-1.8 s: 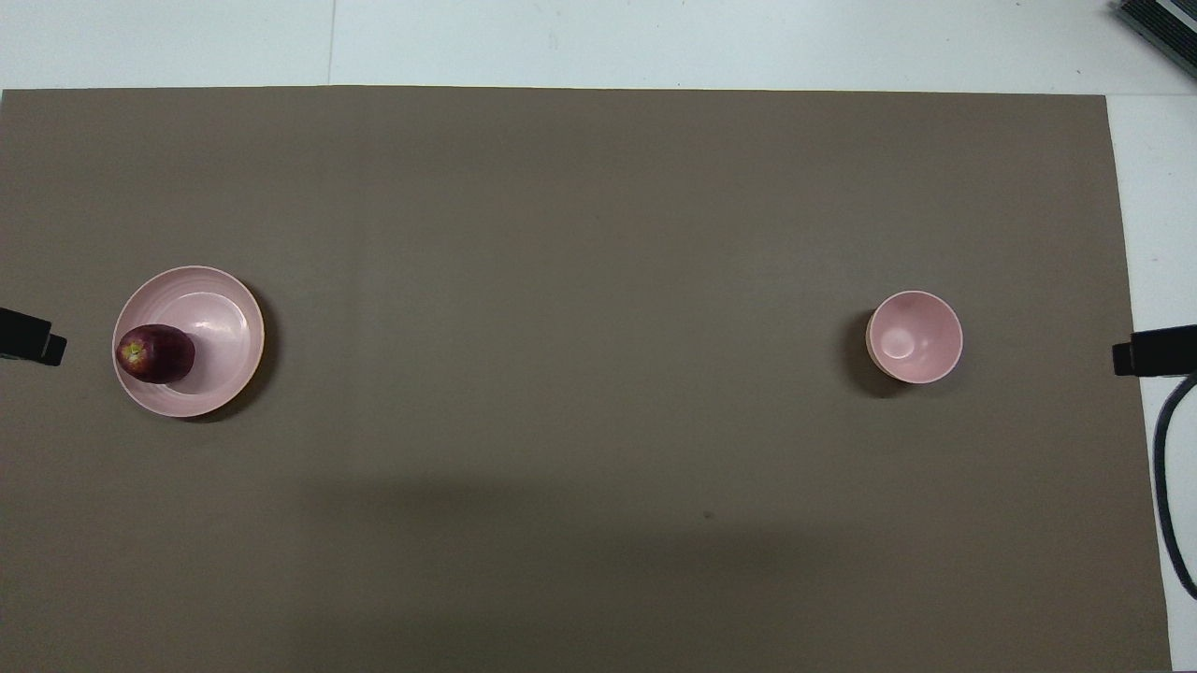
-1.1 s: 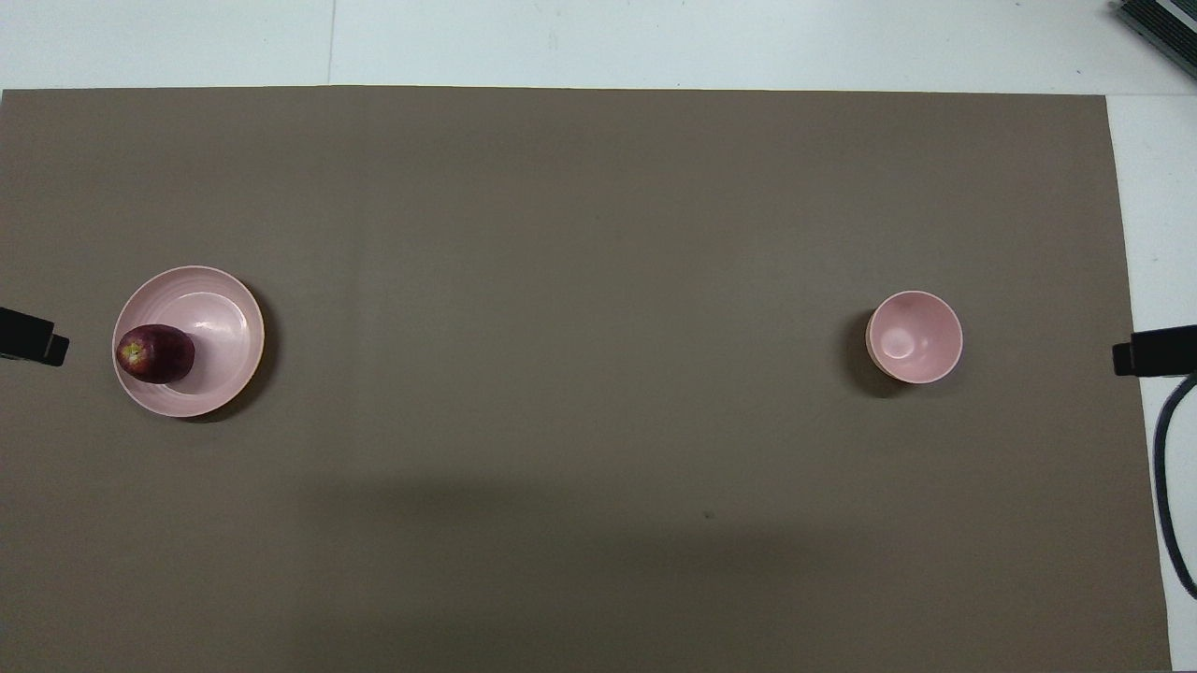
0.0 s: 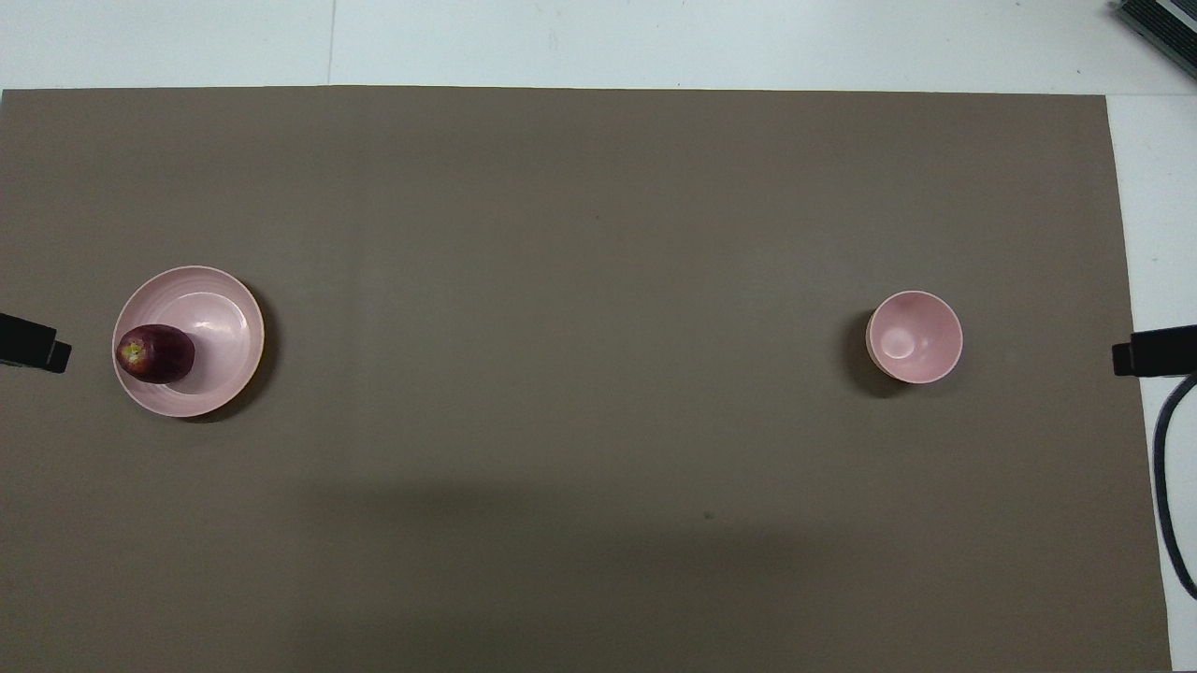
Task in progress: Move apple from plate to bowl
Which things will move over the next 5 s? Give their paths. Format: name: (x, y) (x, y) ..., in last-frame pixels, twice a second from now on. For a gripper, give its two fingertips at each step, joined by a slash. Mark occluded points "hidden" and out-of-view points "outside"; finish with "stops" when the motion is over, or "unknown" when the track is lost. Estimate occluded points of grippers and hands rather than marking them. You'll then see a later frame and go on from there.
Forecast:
dark red apple: (155, 353) (155, 353) (155, 353) (155, 353) (155, 353) (156, 353) (159, 352) (185, 350) (275, 352) (402, 355) (485, 348)
robot's left gripper: (56, 357)/outside (56, 348)/outside (77, 376)/outside (112, 375)/(28, 351) (133, 386)/(61, 358) (163, 360)/(97, 341) (168, 358)/(121, 345) (190, 355)/(146, 340) (288, 355)/(245, 344) (421, 354)/(381, 356) (496, 335)/(460, 344)
robot's right gripper: outside/(1125, 360) outside/(1125, 361) outside/(1124, 361) outside/(1134, 364) (1166, 352)/(1055, 353) (983, 303)/(887, 298) (889, 299)/(805, 289) (831, 309)/(757, 278) (758, 319)/(707, 253) (677, 323)/(651, 238) (628, 335)/(611, 250)

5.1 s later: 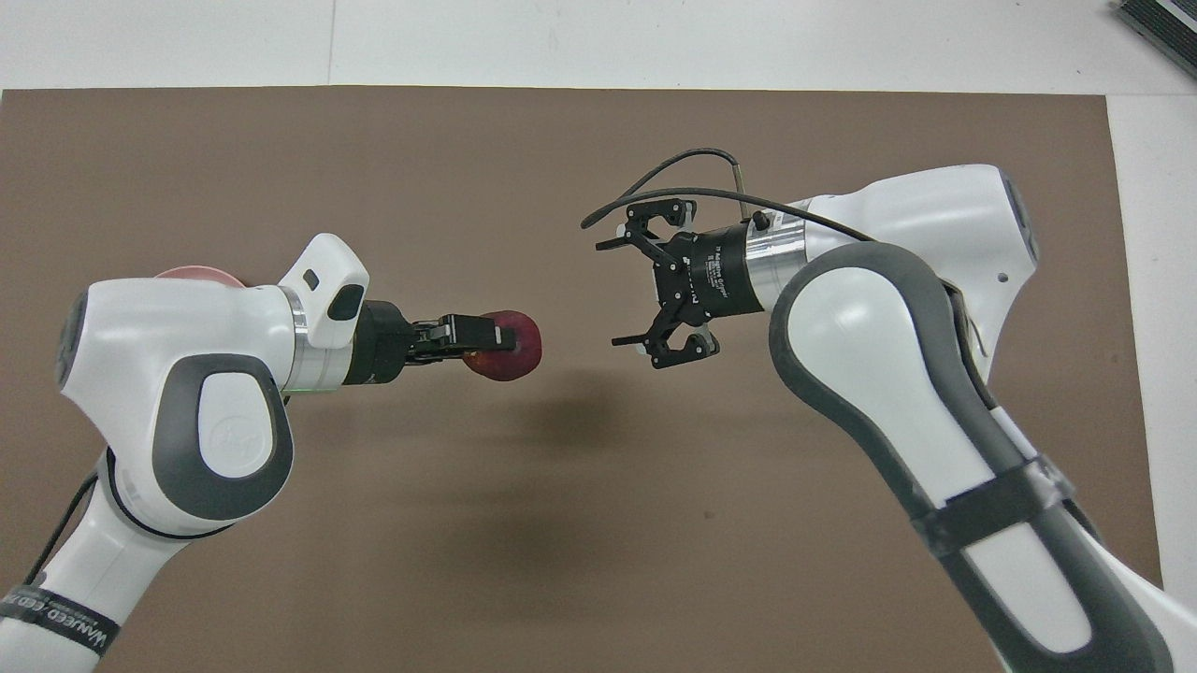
dark red apple: (501, 346) (524, 344) (539, 336) (539, 337) (539, 338) (539, 340) (547, 339) (590, 340) (668, 334) (794, 345) (916, 343)
robot's left gripper: (510, 336)/(473, 346) (530, 336)/(493, 347) (545, 327)/(507, 340) (545, 327)/(507, 340) (547, 330)/(509, 343) (547, 331)/(510, 345) (549, 326)/(506, 342) (552, 327)/(497, 346) (474, 372)/(410, 375) (332, 346)/(249, 336) (180, 337)/(74, 320)
robot's right gripper: (616, 337)/(601, 252) (588, 356)/(572, 273) (573, 376)/(557, 294) (555, 385)/(540, 302) (547, 387)/(532, 306) (543, 377)/(531, 310) (545, 378)/(531, 312) (599, 374)/(579, 308) (673, 361)/(646, 298) (828, 364)/(780, 321) (971, 348)/(912, 335)

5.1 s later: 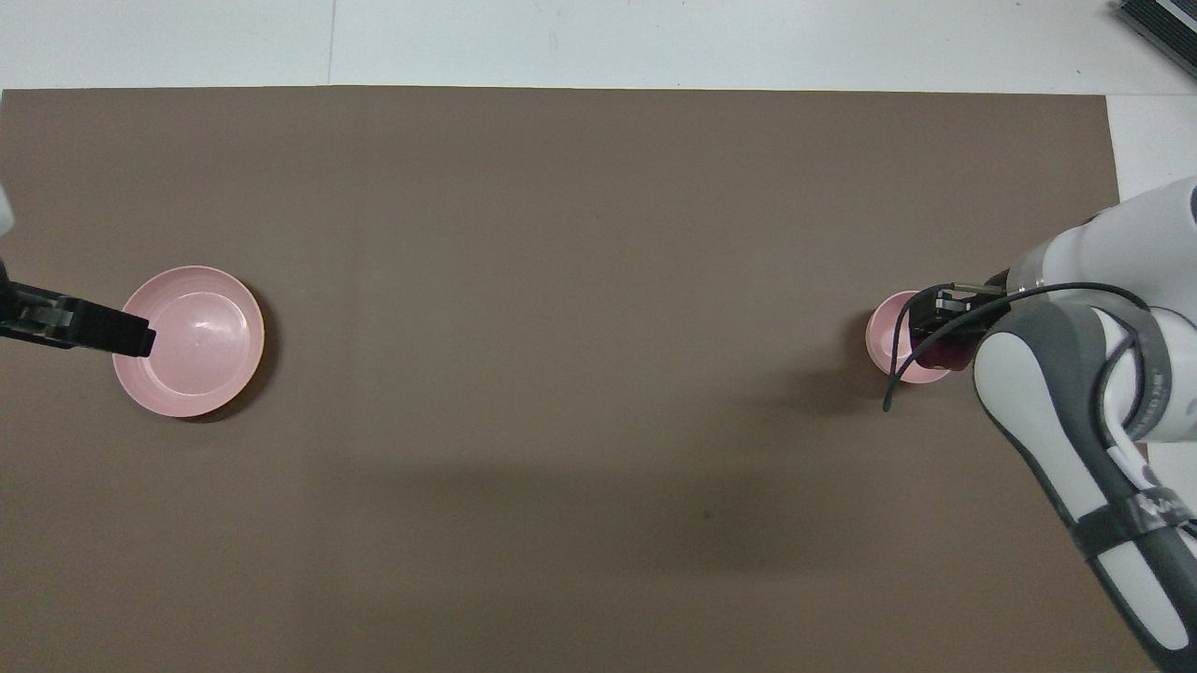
dark red apple: (945, 342) (924, 344) (913, 342) stops
robot's left gripper: (145, 341)/(36, 322) (54, 337)/outside (47, 335)/outside (44, 339)/outside (44, 339)/outside (44, 339)/outside (44, 340)/outside (44, 340)/outside (50, 340)/outside (60, 339)/outside (70, 339)/outside
robot's right gripper: (974, 338)/(915, 329) (961, 342)/(905, 338) (951, 341)/(896, 338) (946, 344)/(890, 340) (968, 319)/(897, 315) (1050, 320)/(964, 314) (1188, 357)/(1077, 347) outside/(1132, 357) outside/(1127, 370) outside/(1119, 373) outside/(1116, 380)

